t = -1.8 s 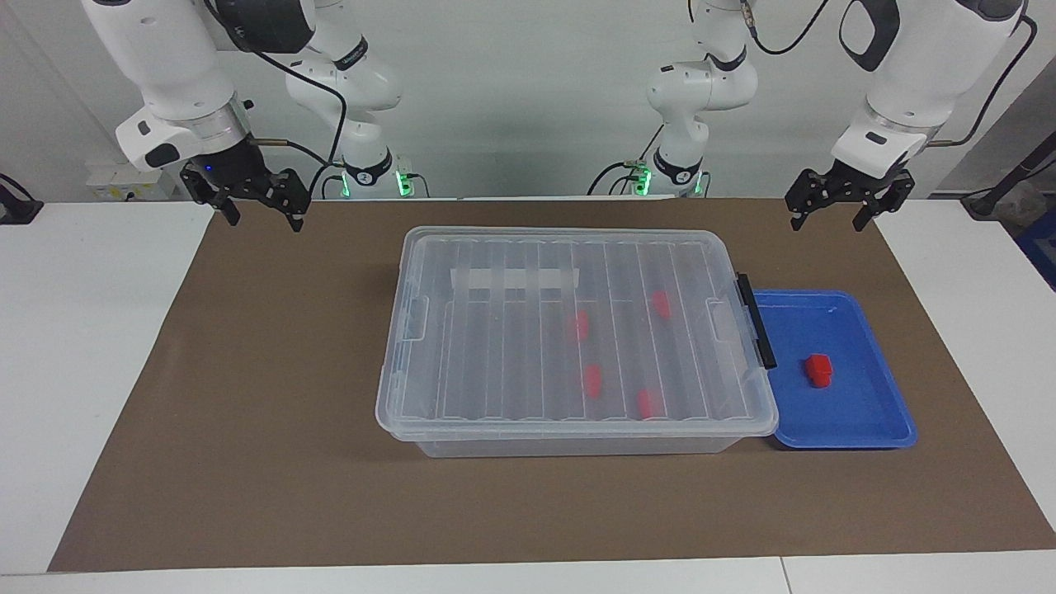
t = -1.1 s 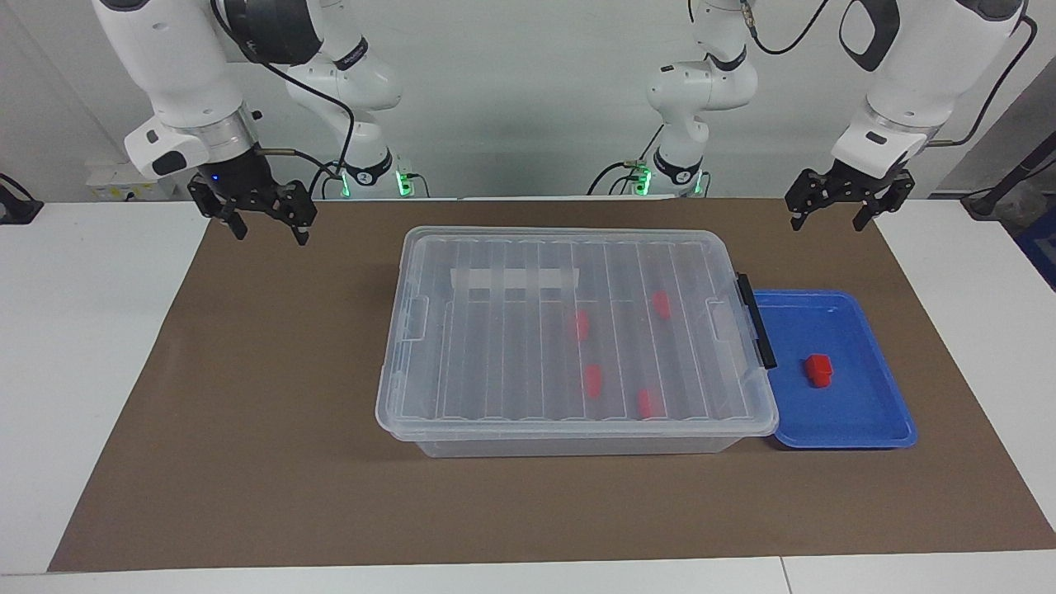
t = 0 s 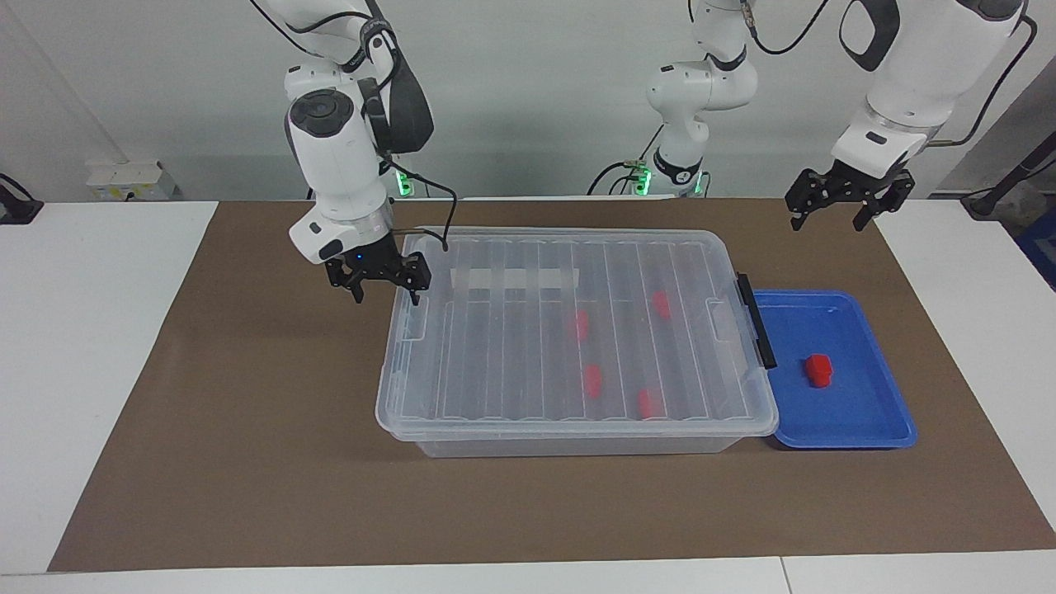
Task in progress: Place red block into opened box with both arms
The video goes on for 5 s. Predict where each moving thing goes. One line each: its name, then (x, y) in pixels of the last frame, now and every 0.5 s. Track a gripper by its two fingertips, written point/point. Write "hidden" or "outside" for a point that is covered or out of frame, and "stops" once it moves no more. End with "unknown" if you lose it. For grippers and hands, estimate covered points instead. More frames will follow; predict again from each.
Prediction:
clear plastic box lid: (571, 327) (539, 327) (487, 325) (450, 325) (430, 325) stops
robot's left gripper: (800, 225)/(858, 225) (800, 225)/(858, 225) (800, 225)/(858, 225) (800, 225)/(858, 225) (800, 225)/(858, 225) (799, 222)/(856, 222) (824, 244)/(882, 244) (816, 334)/(865, 332) (798, 362)/(842, 360) (797, 367)/(837, 366) (807, 369)/(823, 369)
robot's right gripper: (362, 299)/(414, 301) (329, 300)/(380, 300) (274, 308)/(326, 303) (236, 307)/(289, 302) (216, 305)/(270, 300) (209, 295)/(264, 290) (250, 260)/(303, 266) (241, 231)/(297, 240) stops

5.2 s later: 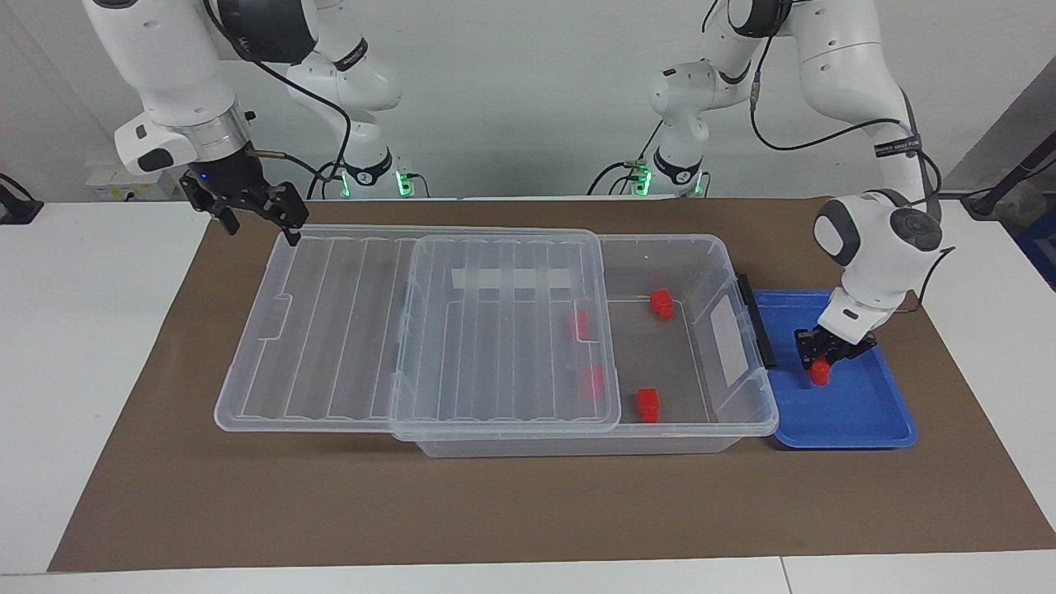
clear plastic box lid: (429, 325) (429, 325) (429, 325) (429, 325) (429, 325) (429, 325) (429, 325) (429, 325) (432, 325) (455, 325) (518, 325)
red block: (818, 370) (829, 322) (733, 327) (681, 355) (667, 367) stops
robot's left gripper: (809, 367)/(826, 367) (818, 314)/(836, 313) (711, 319)/(728, 314) (666, 361)/(681, 357) (656, 367)/(671, 363) (654, 368)/(669, 364) (649, 370)/(679, 362) (671, 348)/(708, 335) (752, 268)/(805, 255) (836, 224)/(891, 216) (839, 221)/(894, 214)
robot's right gripper: (236, 230)/(293, 241) (237, 231)/(294, 241) (235, 231)/(292, 241) (233, 231)/(289, 242) (234, 232)/(290, 243) (227, 235)/(280, 246) (231, 267)/(241, 270) (226, 295)/(227, 295) (237, 303)/(238, 303) (276, 305)/(276, 305) (339, 303)/(339, 303)

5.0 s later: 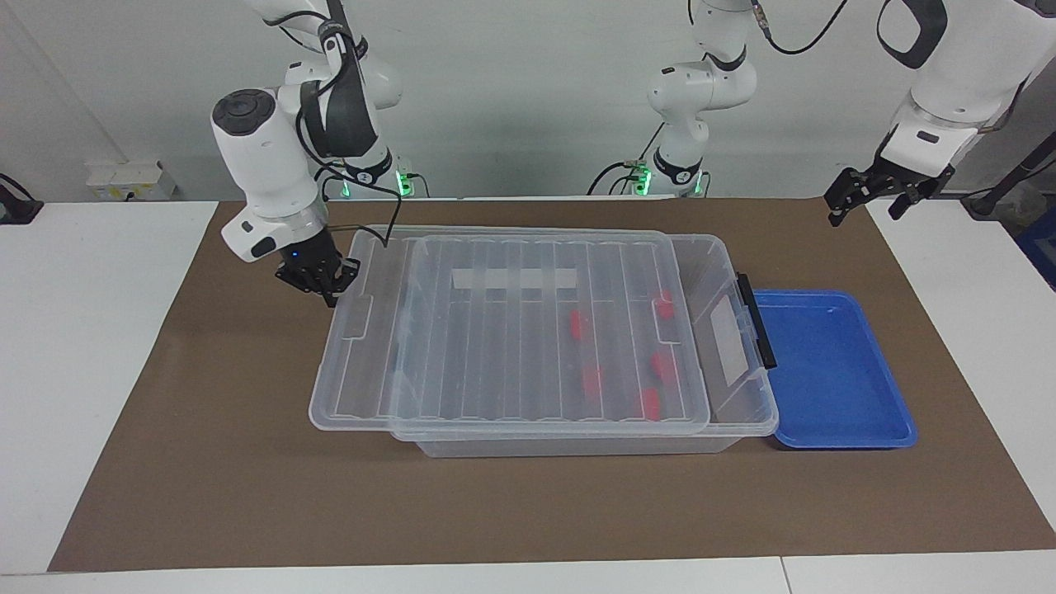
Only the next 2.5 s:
clear plastic box lid: (513, 325) (562, 327) (569, 327) stops
robot's right gripper: (334, 304)/(334, 304) (381, 301)/(382, 301) (388, 302)/(388, 302) (389, 304)/(390, 304) (376, 303)/(377, 302) (286, 275)/(324, 278)

